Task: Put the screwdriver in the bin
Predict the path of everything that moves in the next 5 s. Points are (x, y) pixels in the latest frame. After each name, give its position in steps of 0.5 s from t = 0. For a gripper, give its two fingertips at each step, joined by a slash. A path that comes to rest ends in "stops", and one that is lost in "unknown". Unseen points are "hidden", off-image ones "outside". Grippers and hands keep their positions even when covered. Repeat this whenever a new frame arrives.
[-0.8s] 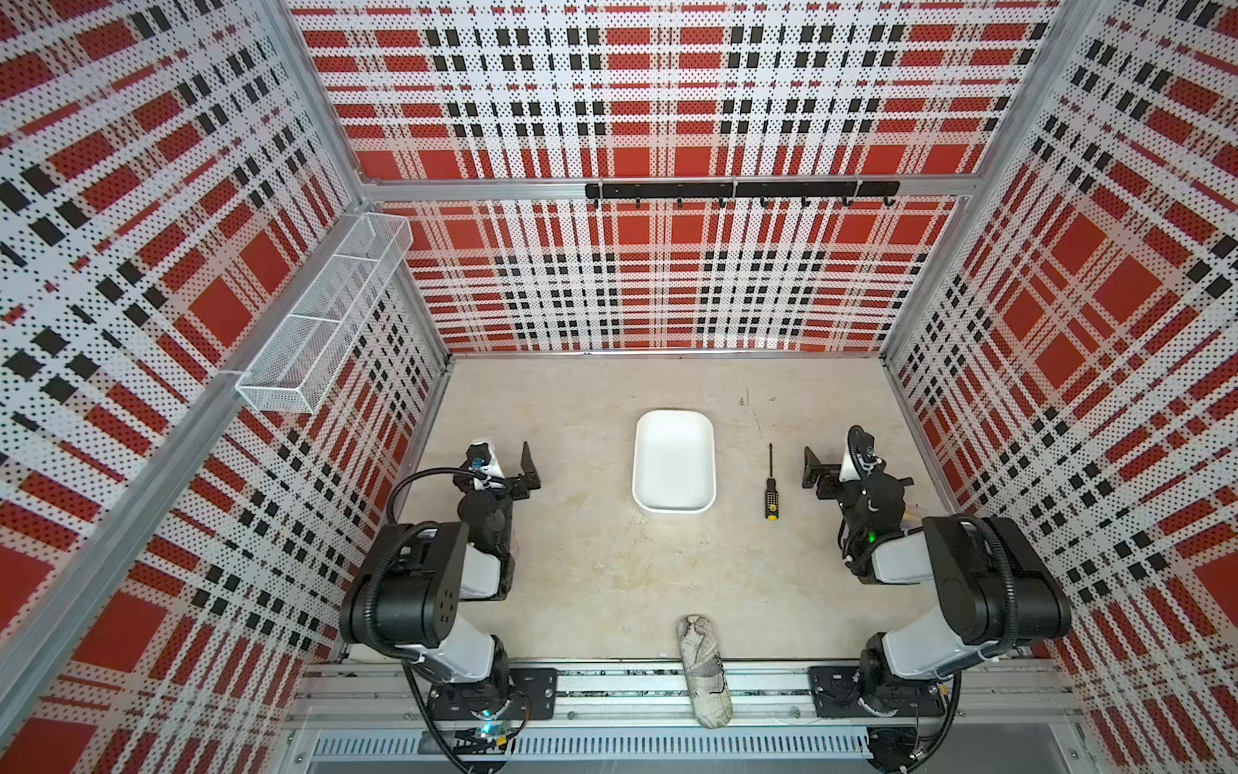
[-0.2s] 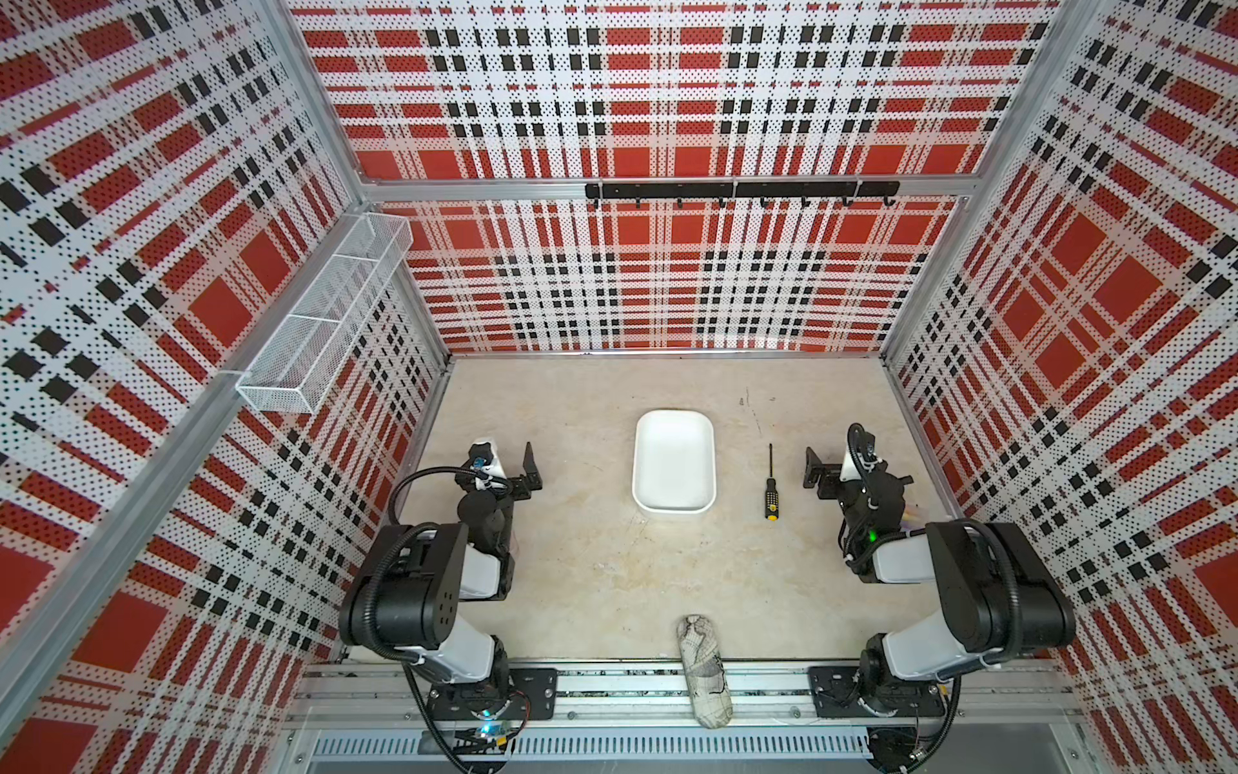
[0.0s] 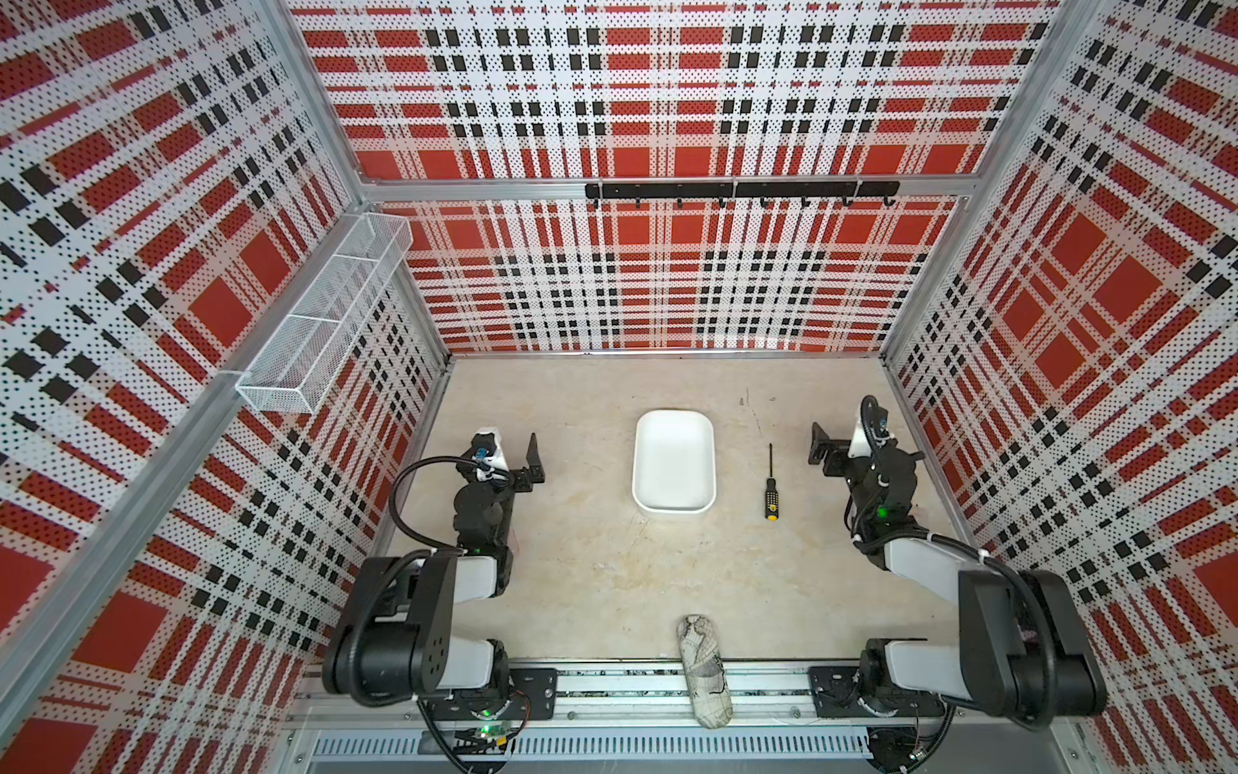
black and yellow screwdriver: (772, 486) (772, 486) (772, 486) (772, 486) (772, 486) (774, 486) (718, 405) hidden hidden (675, 470) (677, 472)
left gripper: (486, 435)/(534, 433) (532, 438)/(573, 438) (564, 441)/(600, 442) (568, 445)/(602, 444) stops
right gripper: (814, 422)/(863, 424) (777, 461)/(813, 460) (752, 488)/(779, 484) (754, 491)/(778, 487) (758, 494)/(779, 490) (764, 495)/(780, 491) (710, 420)/(725, 418) (668, 446)/(684, 442) (661, 466)/(676, 462) (660, 478)/(680, 474) (669, 457)/(692, 453)

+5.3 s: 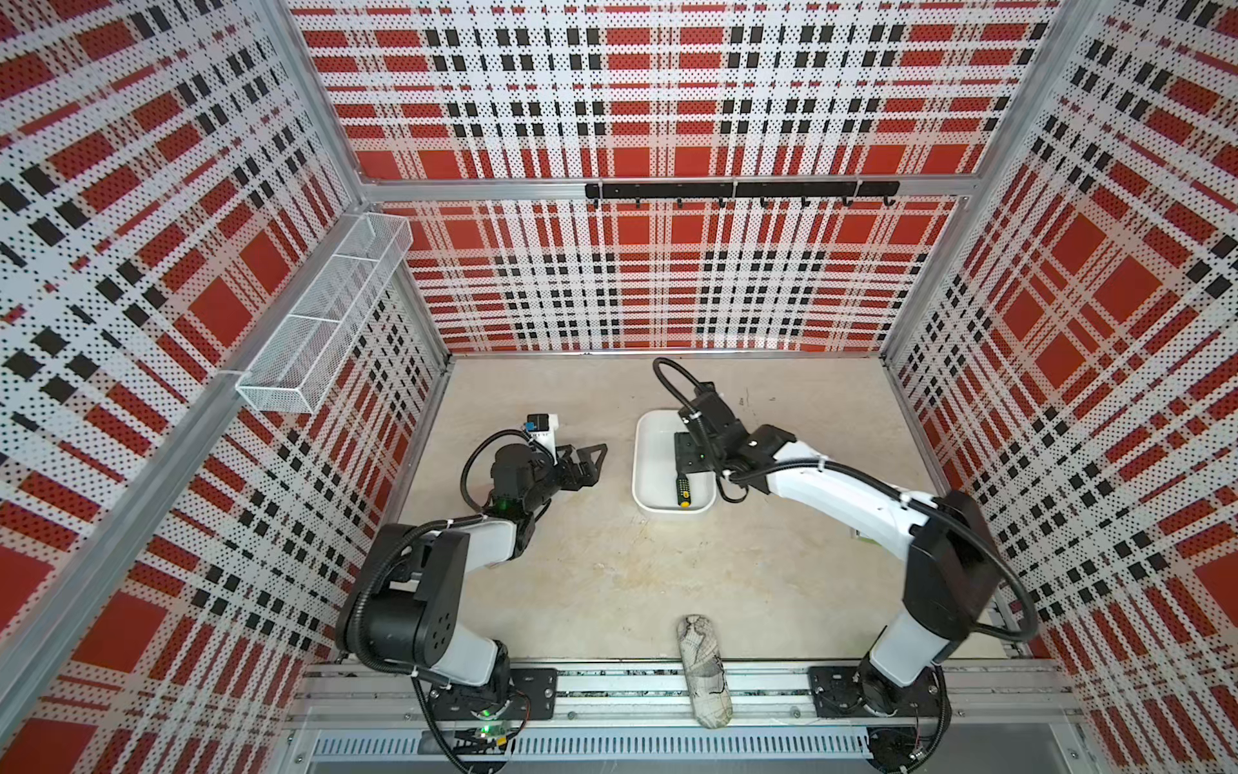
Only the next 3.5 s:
left gripper: (573, 445)/(607, 445) (524, 424)/(567, 420) (489, 441)/(538, 439) (474, 445)/(522, 441) (482, 449)/(528, 449) (484, 433)/(530, 430) (477, 439)/(523, 435) (476, 441)/(522, 437)
right gripper: (675, 441)/(700, 437) (776, 470)/(807, 468) (809, 464)/(845, 464) (816, 455)/(857, 455) (814, 449)/(859, 449) stops

